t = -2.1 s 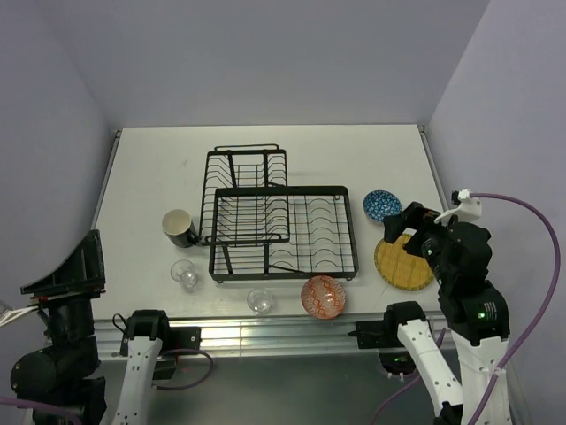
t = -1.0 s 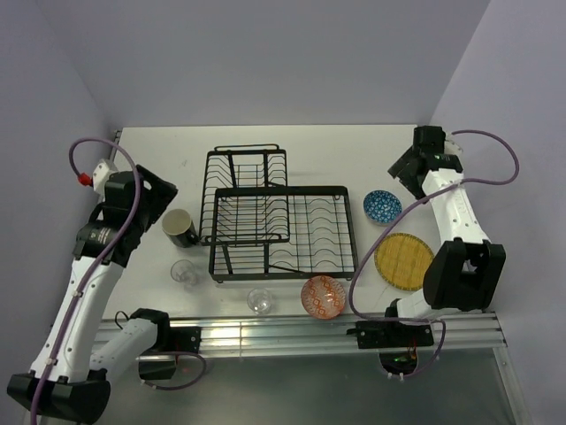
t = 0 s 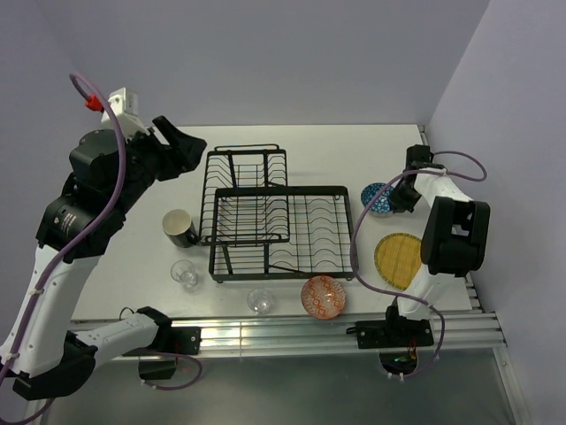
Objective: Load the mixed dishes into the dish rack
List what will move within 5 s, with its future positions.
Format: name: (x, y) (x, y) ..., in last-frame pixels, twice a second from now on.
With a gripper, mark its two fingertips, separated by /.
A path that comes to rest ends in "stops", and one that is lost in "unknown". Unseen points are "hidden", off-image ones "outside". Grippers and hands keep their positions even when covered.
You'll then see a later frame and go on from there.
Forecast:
blue patterned bowl: (378, 199) (379, 159) (318, 176) (305, 171) (297, 169) (287, 166) (272, 151) (276, 136) (280, 133) (283, 131) (289, 128)
robot's left gripper: (181, 148)/(204, 141) (245, 151)/(263, 151) (267, 162)/(279, 161) (278, 172)/(290, 172) (284, 171)/(291, 171) (276, 169)/(279, 169) (254, 140)/(258, 141) (260, 118)/(264, 121) (269, 116)/(274, 119) (268, 118)/(272, 121) (242, 112)/(280, 135)
robot's right gripper: (393, 212)/(393, 212) (396, 169)/(396, 169) (343, 184)/(343, 184) (324, 174)/(324, 174) (319, 168)/(319, 168) (302, 174)/(320, 172) (296, 158)/(327, 171) (299, 119)/(296, 148) (302, 93)/(288, 120) (284, 112)/(284, 112) (289, 106)/(288, 109)

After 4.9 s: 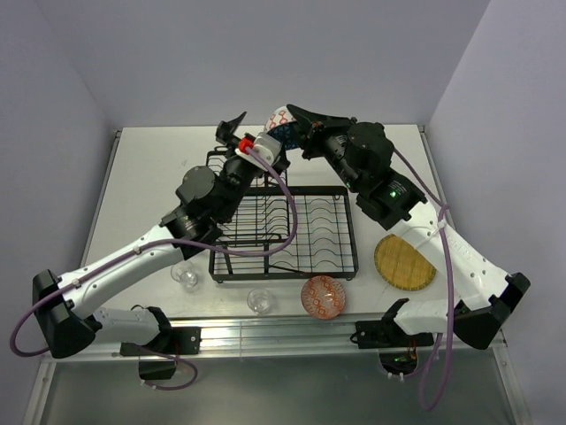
blue patterned bowl: (286, 128) (301, 124) (335, 154) (322, 175) (306, 182) (290, 188) (277, 194) stops
robot's left gripper: (246, 113)/(283, 135) (236, 109)/(276, 131) (79, 73)/(129, 68) (122, 94)/(167, 90) (115, 105)/(161, 102) (129, 114)/(175, 115) (120, 116)/(166, 118) (129, 121)/(174, 128) (138, 125)/(182, 134) (143, 123)/(187, 134) (139, 131)/(182, 140)
robot's right gripper: (288, 108)/(287, 110) (306, 106)/(305, 109) (333, 139)/(333, 141) (317, 161)/(317, 163) (291, 170)/(291, 172) (277, 181)/(277, 182) (273, 182)/(273, 183) (271, 185)/(271, 187) (270, 190)/(270, 192) (267, 187)/(269, 196) (268, 179)/(272, 194)

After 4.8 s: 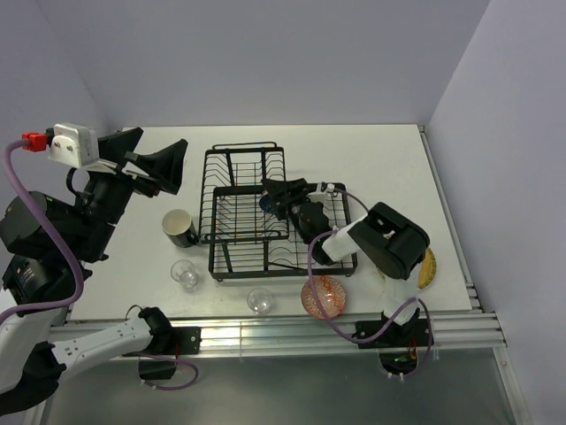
orange patterned bowl: (323, 297) (323, 297) (323, 297) (323, 297) (323, 297) (323, 297) (323, 297) (324, 299) (327, 303) (329, 302) (326, 276)
robot's left gripper: (143, 128)/(185, 138) (139, 143)/(181, 149) (130, 150)/(170, 152) (134, 152)/(173, 154) (125, 157)/(163, 158) (125, 157)/(164, 158) (124, 157)/(165, 158) (128, 158)/(168, 160) (133, 158)/(174, 162) (141, 158)/(181, 162) (145, 157)/(185, 163)
robot's right gripper: (263, 180)/(267, 194) (287, 190)/(296, 208) (307, 213)/(321, 232) (303, 253)/(319, 270) (311, 272)/(324, 289) (308, 277)/(320, 292) (313, 275)/(321, 288) (315, 278)/(321, 287) (315, 286)/(316, 288) (318, 281)/(318, 281) (320, 261)/(320, 261)

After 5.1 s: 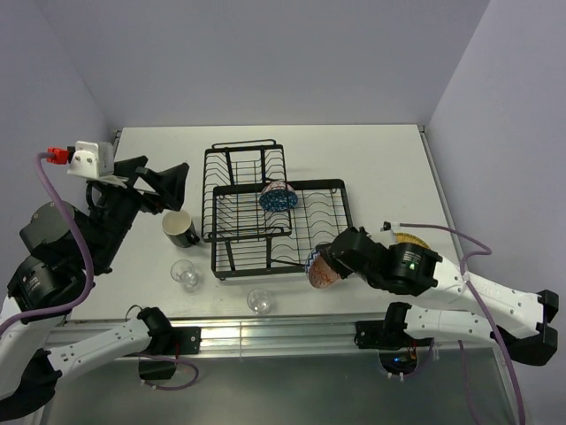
orange patterned bowl: (325, 267) (318, 228) (292, 208) (274, 204) (274, 208) (275, 213) (276, 213) (279, 217) (279, 221) stops
robot's left gripper: (147, 157)/(187, 162) (155, 151)/(193, 159) (160, 156)/(198, 164) (162, 157)/(200, 167) (165, 160)/(203, 170) (168, 160)/(206, 171) (169, 160)/(206, 171) (171, 162)/(208, 172) (172, 163)/(209, 173) (166, 168)/(203, 175) (151, 191)/(186, 185)
robot's right gripper: (320, 248)/(320, 248) (319, 214)/(319, 214) (291, 195)/(291, 195) (272, 197)/(272, 197) (274, 201)/(274, 201) (277, 207)/(277, 207) (277, 207)/(277, 207) (279, 212)/(279, 212) (276, 214)/(277, 221) (280, 206)/(282, 221) (319, 219)/(326, 237)

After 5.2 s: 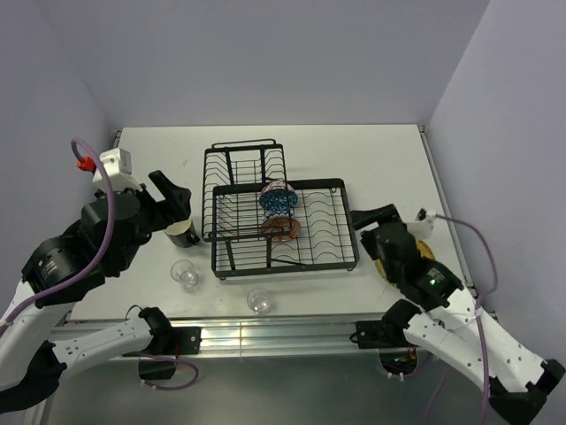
round woven bamboo plate: (405, 261) (405, 261) (405, 261) (405, 261) (405, 261) (404, 258) (397, 231) (396, 221) (394, 220) (393, 219) (390, 215)
robot's left gripper: (155, 200)/(189, 190) (177, 189)/(208, 179) (205, 164)/(233, 161) (222, 162)/(250, 164) (225, 164)/(253, 168) (232, 164)/(261, 171) (230, 166)/(259, 174) (229, 164)/(258, 172) (228, 163)/(258, 170) (223, 165)/(253, 172) (220, 170)/(249, 177)
robot's right gripper: (351, 212)/(363, 231) (378, 214)/(399, 231) (385, 242)/(405, 259) (375, 269)/(392, 288) (380, 272)/(394, 293) (385, 268)/(396, 289) (382, 247)/(394, 265) (384, 233)/(399, 249) (384, 233)/(398, 252) (383, 225)/(390, 248) (386, 236)/(387, 244)

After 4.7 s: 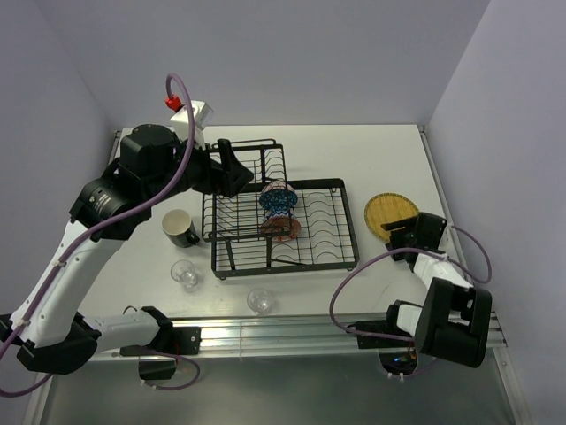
round woven bamboo plate: (393, 218) (388, 214) (390, 204) (386, 159) (355, 104) (293, 126) (286, 131) (272, 135) (264, 150) (253, 155) (241, 166)
robot's left gripper: (222, 167)/(252, 174) (220, 171)/(249, 178) (228, 168)/(257, 176) (252, 160)/(278, 167) (251, 141)/(268, 133) (261, 133)/(269, 121) (241, 129)/(254, 119) (230, 134)/(246, 124) (240, 132)/(241, 131) (235, 145)/(235, 145) (192, 147)/(214, 137)
robot's right gripper: (383, 226)/(387, 245) (386, 240)/(387, 240) (390, 228)/(390, 228) (390, 179)/(390, 179) (370, 127)/(370, 127) (320, 147)/(320, 147) (318, 151)/(318, 151) (310, 154)/(310, 154) (290, 146)/(292, 151) (271, 133)/(271, 134) (252, 137)/(252, 137)

